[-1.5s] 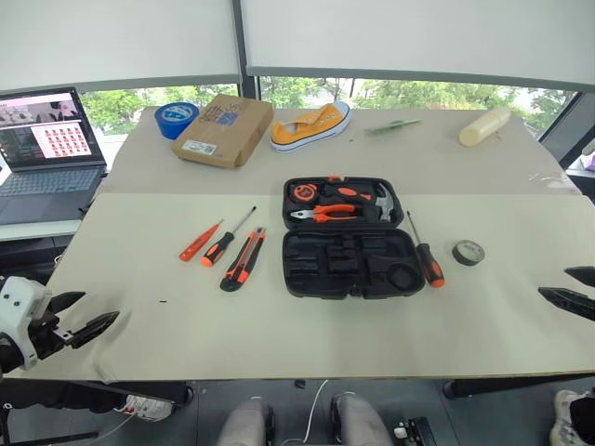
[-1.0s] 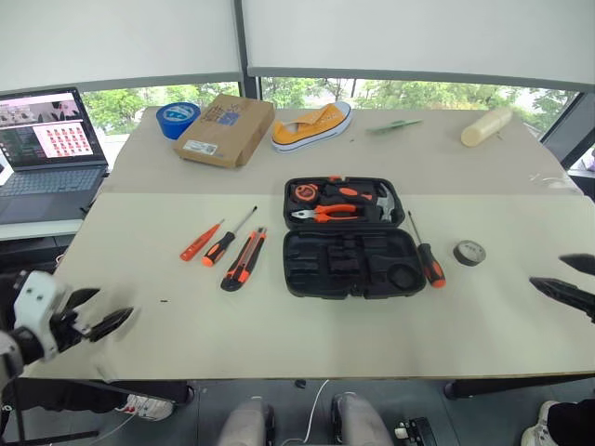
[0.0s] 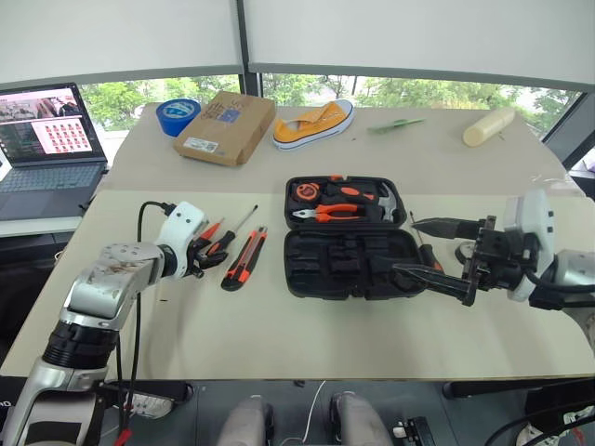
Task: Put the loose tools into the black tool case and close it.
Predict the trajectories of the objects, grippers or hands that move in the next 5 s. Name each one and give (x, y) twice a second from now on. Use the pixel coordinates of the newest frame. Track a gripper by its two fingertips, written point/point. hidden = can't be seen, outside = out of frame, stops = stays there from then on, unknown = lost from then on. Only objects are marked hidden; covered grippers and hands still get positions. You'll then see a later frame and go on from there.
black and orange screwdriver: (228, 238) (287, 229) (346, 219) (354, 226) (347, 237) (346, 240) stops
black and orange screwdriver: (426, 251) (426, 251) (426, 251) (426, 251) (426, 251) (426, 251) (426, 251) (426, 251) (426, 251) (430, 252) (460, 233)
left gripper: (212, 242)/(229, 254) (270, 230)/(280, 239) (329, 217)/(332, 224) (342, 224)/(344, 230) (344, 234)/(346, 241) (345, 236)/(347, 243) (345, 240)/(347, 245) (329, 242)/(330, 260) (303, 242)/(303, 282) (307, 239)/(307, 284) (309, 242)/(310, 286)
right gripper: (411, 225)/(391, 267) (424, 226)/(401, 264) (436, 227)/(410, 262) (443, 229)/(416, 260) (442, 227)/(414, 258) (442, 227)/(414, 257) (442, 227)/(413, 257) (452, 245)/(421, 268) (470, 273)/(433, 284) (451, 273)/(427, 287) (477, 251)/(464, 259)

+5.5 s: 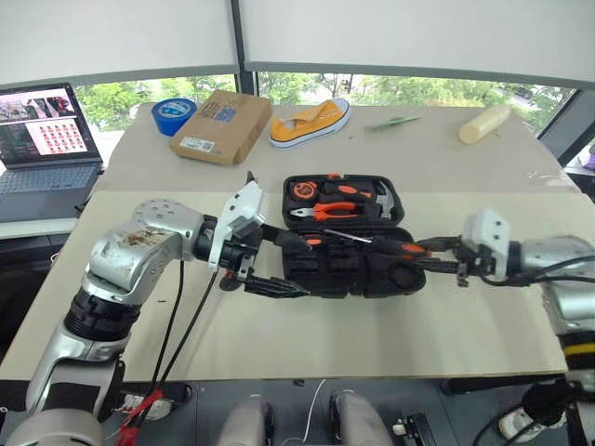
black and orange screwdriver: (379, 242) (362, 249) stops
orange voltage tester pen: hidden hidden hidden hidden (201, 241) (201, 241) (201, 241) (201, 241) (201, 241) (197, 239) (235, 243)
left gripper: (312, 248)/(311, 293) (298, 243)/(300, 287) (274, 232)/(279, 273) (274, 229)/(280, 270) (272, 228)/(279, 269) (274, 226)/(280, 266) (210, 235)/(229, 268) (123, 282)/(153, 308) (181, 220)/(205, 244) (196, 229)/(211, 245) (233, 239)/(242, 247)
right gripper: (410, 244)/(403, 261) (388, 240)/(390, 262) (381, 230)/(379, 262) (356, 239)/(355, 245) (354, 243)/(354, 248) (358, 245)/(358, 250) (362, 210)/(358, 232) (350, 221)/(351, 266) (347, 230)/(341, 273) (351, 230)/(338, 275) (376, 231)/(359, 272)

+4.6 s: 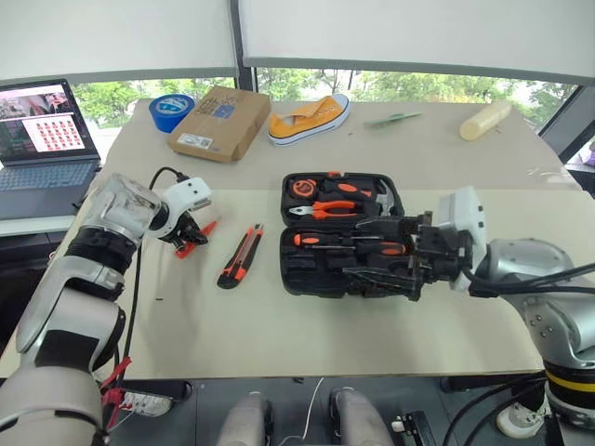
orange voltage tester pen: (198, 238) (245, 244) (292, 250) (329, 256) stops
left gripper: (197, 233)/(207, 242) (242, 240)/(250, 249) (287, 246)/(294, 256) (324, 251)/(329, 263) (321, 241)/(324, 249) (321, 236)/(322, 240) (326, 249)/(326, 253) (323, 255)/(323, 259) (327, 249)/(327, 253) (298, 247)/(303, 255) (195, 245)/(220, 271)
right gripper: (355, 226)/(342, 270) (382, 233)/(363, 273) (408, 240)/(383, 275) (430, 243)/(398, 273) (431, 243)/(400, 272) (431, 242)/(401, 270) (429, 241)/(400, 268) (428, 239)/(399, 264) (427, 238)/(398, 263) (420, 240)/(393, 268) (397, 244)/(380, 281)

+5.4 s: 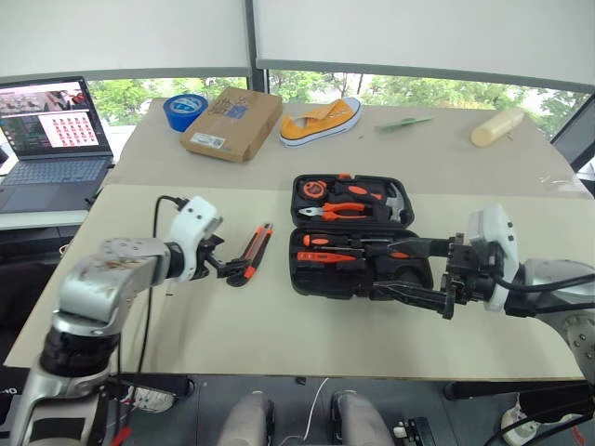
orange and black utility knife: (249, 256) (255, 251) (310, 214) (347, 277) (343, 278) stops
left gripper: (225, 241)/(251, 263) (245, 252)/(258, 265) (293, 210)/(300, 232) (329, 270)/(335, 289) (329, 266)/(336, 291) (331, 256)/(334, 283) (335, 275)/(335, 282) (340, 273)/(340, 279) (349, 268)/(348, 275) (335, 247)/(334, 266) (284, 236)/(284, 283)
right gripper: (387, 245)/(373, 284) (383, 252)/(366, 292) (390, 265)/(374, 299) (398, 265)/(379, 296) (399, 264)/(379, 294) (401, 263)/(380, 292) (404, 262)/(380, 289) (408, 259)/(383, 286) (412, 257)/(387, 284) (440, 260)/(412, 286) (511, 248)/(480, 269)

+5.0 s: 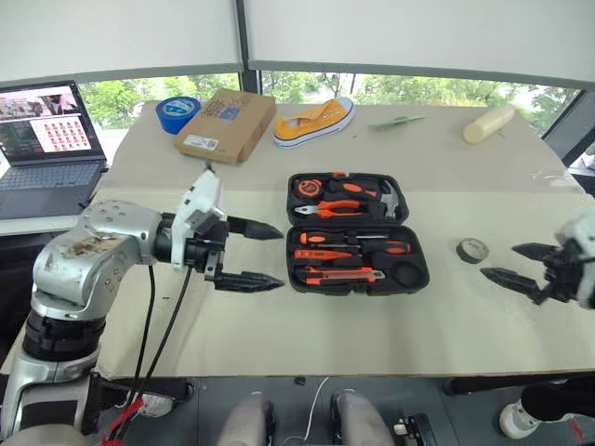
black and orange screwdriver: (342, 240) (342, 240) (342, 240) (342, 240) (342, 240) (342, 240) (342, 240) (341, 246) (343, 268) stops
black and orange screwdriver: (363, 247) (363, 247) (363, 247) (363, 247) (363, 247) (363, 247) (363, 247) (363, 256) (366, 278) stops
orange voltage tester pen: (324, 255) (324, 255) (324, 255) (324, 255) (324, 255) (324, 255) (324, 255) (322, 263) (325, 289) (325, 295) (323, 295)
orange and black utility knife: (340, 276) (340, 276) (340, 276) (340, 276) (340, 276) (340, 276) (340, 276) (337, 286) (341, 314) (343, 321) (341, 320)
black electrical tape roll: (470, 253) (470, 253) (470, 253) (415, 268) (413, 276) (410, 275) (410, 275) (408, 286) (415, 311) stops
black tool case: (354, 235) (354, 235) (354, 235) (354, 235) (354, 235) (354, 235) (354, 235) (353, 243) (356, 265) (357, 270) (355, 270)
left gripper: (284, 236)/(284, 283) (284, 244)/(287, 293) (284, 242)/(288, 291) (286, 242)/(290, 291) (284, 241)/(287, 289) (270, 231)/(280, 271) (279, 238)/(282, 248) (280, 257)/(280, 260) (281, 286)/(281, 289) (288, 270)/(286, 275) (297, 229)/(292, 235)
right gripper: (511, 248)/(480, 269) (471, 244)/(449, 260) (463, 253)/(454, 257) (409, 269)/(398, 278) (401, 272)/(394, 296) (432, 240)/(415, 265) (428, 242)/(424, 250) (423, 254)/(423, 258) (429, 276)/(429, 279) (420, 263)/(421, 269) (397, 226)/(402, 234)

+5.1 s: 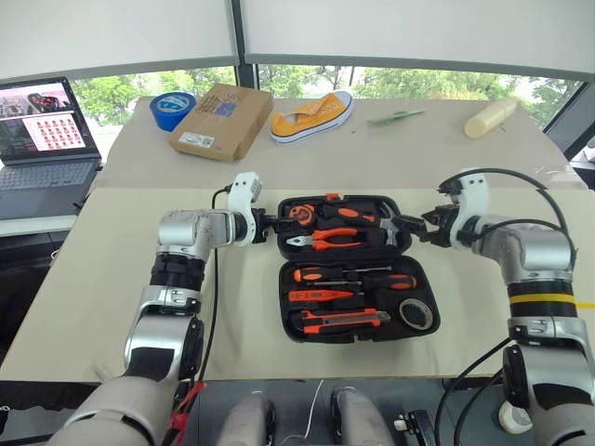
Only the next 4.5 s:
black and orange screwdriver: (341, 272) (341, 272) (339, 255) (334, 237) (333, 250) (337, 251) (337, 252) (338, 250) (340, 248) (342, 246)
black and orange screwdriver: (364, 282) (364, 282) (361, 264) (356, 246) (354, 259) (357, 262) (357, 263) (359, 260) (361, 257) (363, 254)
orange voltage tester pen: (323, 295) (323, 295) (321, 276) (316, 256) (314, 269) (316, 269) (316, 269) (318, 269) (321, 267) (325, 265)
orange and black utility knife: (340, 320) (340, 320) (338, 299) (332, 277) (329, 291) (331, 292) (331, 293) (333, 292) (337, 289) (341, 287)
black electrical tape roll: (415, 314) (415, 314) (410, 295) (401, 275) (399, 291) (400, 295) (401, 295) (403, 292) (407, 286) (411, 281)
black tool case: (354, 269) (354, 268) (352, 244) (349, 217) (348, 235) (348, 248) (348, 250) (349, 247) (351, 242) (354, 237)
left gripper: (299, 220)/(293, 228) (292, 221)/(289, 228) (286, 200)/(285, 207) (282, 177)/(281, 184) (263, 198)/(271, 205) (230, 215)/(257, 229) (265, 215)/(278, 225) (311, 205)/(305, 213) (302, 203)/(297, 211) (292, 201)/(290, 209)
right gripper: (392, 218)/(398, 228) (395, 218)/(399, 225) (401, 198)/(404, 206) (411, 180)/(412, 187) (426, 203)/(418, 212) (448, 228)/(419, 247) (420, 221)/(404, 236) (384, 213)/(390, 221) (390, 207)/(394, 215) (396, 201)/(398, 208)

